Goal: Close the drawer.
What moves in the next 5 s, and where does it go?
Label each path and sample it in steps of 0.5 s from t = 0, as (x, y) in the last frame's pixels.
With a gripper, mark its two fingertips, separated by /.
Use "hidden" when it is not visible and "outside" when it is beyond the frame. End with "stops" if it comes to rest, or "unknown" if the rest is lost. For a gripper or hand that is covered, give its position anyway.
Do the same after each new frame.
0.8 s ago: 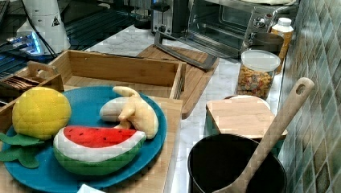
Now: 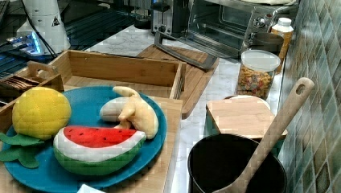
wooden drawer: (118, 81) (118, 81) (118, 81) (118, 81) (118, 81) (118, 81) (118, 81) (117, 83) (111, 91) (104, 103) hidden
robot gripper: outside outside outside (141, 50)/(142, 49) (138, 51)/(139, 49) (134, 52)/(135, 50) (128, 56)/(130, 55) (123, 61)/(125, 60) (120, 69)/(121, 68) (113, 82)/(114, 80) (109, 90)/(111, 88)

